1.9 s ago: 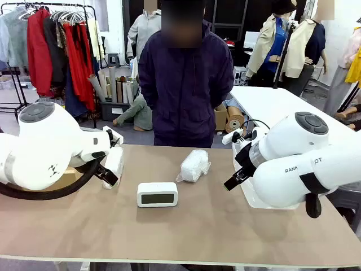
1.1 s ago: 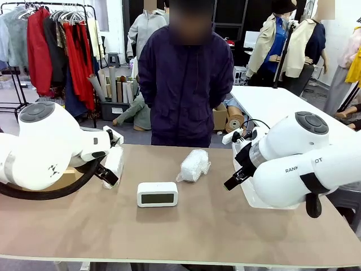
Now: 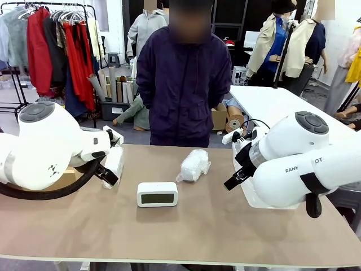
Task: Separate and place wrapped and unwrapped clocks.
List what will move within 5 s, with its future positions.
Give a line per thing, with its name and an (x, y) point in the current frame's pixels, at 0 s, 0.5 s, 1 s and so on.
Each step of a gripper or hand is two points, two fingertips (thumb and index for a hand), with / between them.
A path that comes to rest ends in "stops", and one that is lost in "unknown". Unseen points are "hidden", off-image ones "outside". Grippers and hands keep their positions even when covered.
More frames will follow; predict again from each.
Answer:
hand on the left: outside outside outside outside outside outside outside outside outside (125, 146)/(123, 150) (126, 134)/(123, 137)
robot's left gripper: (114, 184)/(96, 171) (114, 184)/(96, 171) (114, 183)/(98, 169) (109, 159)/(98, 147) (109, 151)/(102, 138) (107, 152)/(102, 137) (96, 140)/(100, 125) (87, 125)/(93, 112) (83, 121)/(89, 108) stops
robot's right gripper: (245, 175)/(227, 187) (245, 175)/(227, 187) (231, 175)/(214, 188) (237, 155)/(226, 167) (241, 149)/(232, 160) (239, 147)/(232, 160) (234, 122)/(232, 136) (239, 106)/(241, 120) (243, 108)/(246, 121) stops

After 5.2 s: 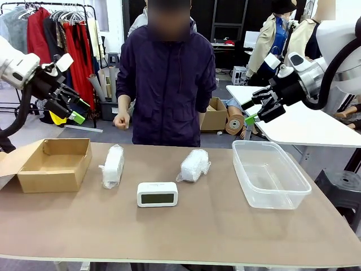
hand on the left: (127, 125)/(124, 127) (133, 124)/(118, 135) (135, 124)/(119, 135) (136, 123)/(120, 135) (139, 121)/(123, 132) (142, 121)/(126, 131) (144, 121)/(127, 131) (146, 121)/(129, 132) (145, 120)/(128, 129) stops
robot's left gripper: (83, 121)/(88, 108) (83, 121)/(88, 108) (83, 121)/(88, 108) (83, 121)/(88, 108) (84, 122)/(88, 110) (93, 117)/(86, 109) (103, 120)/(88, 112) (103, 120)/(88, 112) (104, 120)/(86, 113) (116, 131)/(90, 127) (125, 143)/(101, 142)

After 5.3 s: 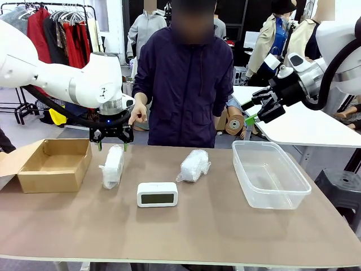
bubble-wrapped white clock: (113, 167) (113, 167) (113, 167) (113, 167) (113, 167) (111, 156) (108, 132) (107, 108) (108, 97) (109, 91) (109, 91)
hand on the left: (146, 120)/(127, 129) (143, 120)/(126, 129) (142, 121)/(127, 128) (142, 128)/(132, 133) (143, 139)/(139, 141) (149, 139)/(147, 142) outside outside outside outside outside
robot's left gripper: (126, 148)/(102, 148) (126, 152)/(103, 151) (126, 157)/(103, 156) (126, 162)/(105, 160) (124, 167)/(106, 166) (119, 164)/(108, 163) (114, 139)/(102, 137) (118, 107)/(105, 105) (120, 87)/(107, 86) stops

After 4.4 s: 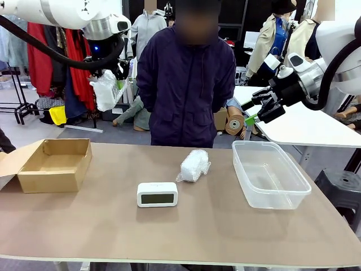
bubble-wrapped white clock: (109, 91) (109, 91) (109, 91) (109, 91) (89, 105) (69, 119) (54, 133) (54, 138) (55, 145) (49, 154) (46, 158)
robot's left gripper: (121, 88)/(108, 86) (121, 88)/(108, 86) (121, 88)/(108, 86) (121, 88)/(108, 86) (109, 94)/(96, 92) (81, 117)/(67, 114) (62, 130)/(48, 127) (64, 131)/(50, 128) (66, 144)/(53, 142) (58, 151)/(45, 150) (55, 161)/(42, 159)

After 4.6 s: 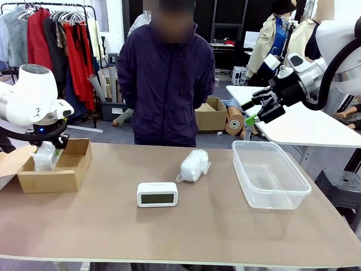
bubble-wrapped white clock: (48, 156) (46, 159) (44, 162) stops
robot's left gripper: (57, 153)/(43, 152) (55, 162)/(42, 160) (51, 169)/(38, 167) (56, 164)/(35, 161) (60, 151)/(35, 149) (61, 144)/(36, 143) (61, 146)/(36, 145) (60, 146)/(35, 144) (56, 133)/(38, 128) (55, 114)/(54, 106) (64, 99)/(69, 88)

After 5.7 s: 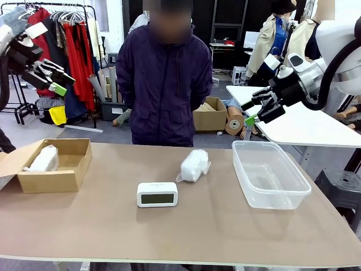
hand on the left: outside outside (126, 146)/(124, 151) (127, 146)/(125, 151) (128, 145)/(126, 151) (131, 145)/(129, 149) (134, 144)/(131, 148) (136, 143)/(134, 147) (138, 142)/(136, 147) (136, 142)/(134, 146) (136, 143)/(131, 146)
hand on the right: outside outside (198, 145)/(200, 150) (203, 137)/(207, 141) (191, 126)/(200, 135) (191, 126)/(199, 136) stops
robot's right gripper: (243, 109)/(246, 122) (243, 109)/(246, 122) (243, 109)/(246, 122) (243, 109)/(246, 122) (243, 109)/(246, 122) (243, 109)/(246, 122) (243, 109)/(246, 122) (235, 111)/(238, 124) (208, 107)/(200, 116) (220, 122)/(209, 133) (222, 125)/(212, 137)

